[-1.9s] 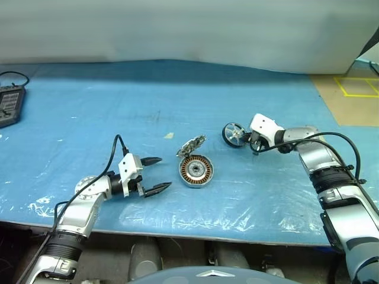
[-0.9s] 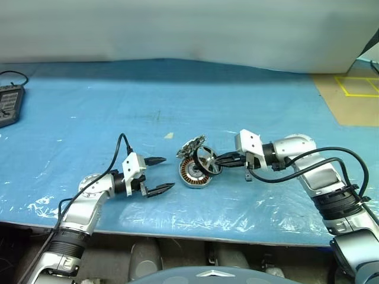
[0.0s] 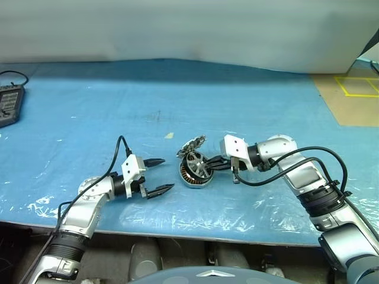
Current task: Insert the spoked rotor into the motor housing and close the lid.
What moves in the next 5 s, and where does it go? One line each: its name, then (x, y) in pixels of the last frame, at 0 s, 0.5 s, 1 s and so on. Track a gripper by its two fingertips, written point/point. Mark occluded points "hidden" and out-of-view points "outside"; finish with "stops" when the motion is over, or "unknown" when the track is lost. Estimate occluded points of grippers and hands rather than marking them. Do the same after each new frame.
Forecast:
spoked metal rotor: (198, 166) (198, 165) (195, 169) stops
right gripper: (204, 163)/(205, 166) (205, 160)/(207, 166) (203, 156)/(207, 168) (197, 161)/(198, 164) (194, 163)/(195, 166) (194, 162)/(195, 166) (191, 169)/(192, 172) (192, 173)/(193, 176) (192, 171)/(193, 173) (191, 162)/(193, 165) (192, 160)/(193, 162)

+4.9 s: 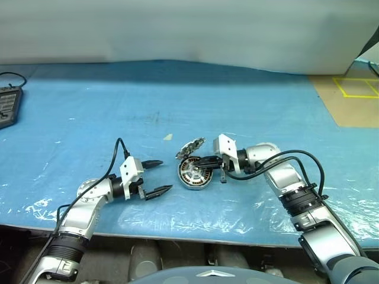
round silver motor lid: (190, 149) (190, 148) (191, 148) (194, 162) (194, 169) stops
left gripper: (163, 162)/(173, 185) (162, 162)/(172, 184) (161, 161)/(171, 184) (159, 161)/(169, 183) (159, 160)/(169, 183) (160, 161)/(170, 184) (161, 161)/(171, 184) (162, 161)/(171, 183) (162, 161)/(171, 183) (164, 158)/(174, 180) (173, 155)/(178, 166)
right gripper: (192, 163)/(193, 165) (191, 147)/(192, 149) (190, 132)/(190, 134) (191, 155)/(192, 158) (191, 166)/(192, 168) (192, 155)/(192, 175) stops

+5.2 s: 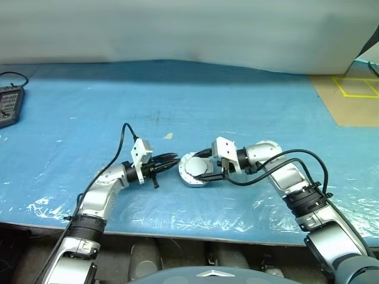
round motor housing: (195, 171) (195, 171) (197, 171) (198, 172) (199, 172) (200, 172) (200, 172) (197, 170) (194, 142) (192, 124) (189, 126)
round silver motor lid: (196, 168) (196, 168) (197, 168) (198, 169) (199, 169) (200, 169) (200, 169) (197, 169) (194, 140) (192, 123) (189, 125)
left gripper: (178, 154)/(181, 159) (182, 161)/(184, 163) (183, 166)/(185, 167) (183, 166)/(185, 167) (184, 166)/(187, 167) (184, 166)/(187, 167) (184, 166)/(187, 167) (183, 165)/(185, 166) (170, 143)/(177, 148) (175, 134)/(178, 131) (177, 133)/(179, 131)
right gripper: (193, 156)/(194, 177) (193, 156)/(194, 177) (195, 151)/(195, 179) (210, 133)/(204, 153) (226, 156)/(219, 164) (220, 168)/(214, 172) (211, 175)/(206, 175) (211, 174)/(206, 173) (210, 143)/(207, 139) (209, 128)/(205, 123) (208, 129)/(205, 124)

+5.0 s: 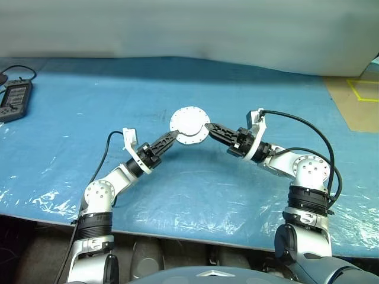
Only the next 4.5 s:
round motor housing: (189, 126) (189, 127) (186, 133) (185, 134) (183, 135) (183, 140) (144, 117) (132, 112) (132, 113) (131, 115)
round silver motor lid: (189, 125) (189, 126) (186, 133) (185, 134) (183, 135) (183, 139) (144, 115) (132, 110) (132, 112) (131, 113)
left gripper: (177, 133)/(179, 131) (176, 134)/(179, 132) (181, 144)/(184, 142) (186, 137)/(189, 134) (188, 131)/(191, 127) (187, 134)/(190, 131) (147, 112)/(148, 106) (132, 102)/(138, 100) (127, 96)/(142, 99) (145, 102)/(165, 115)
right gripper: (208, 129)/(205, 124) (207, 129)/(204, 124) (203, 133)/(200, 128) (203, 134)/(199, 129) (201, 135)/(197, 130) (204, 124)/(200, 120) (208, 122)/(205, 118) (211, 119)/(207, 117) (215, 115)/(209, 115) (221, 120)/(214, 121)

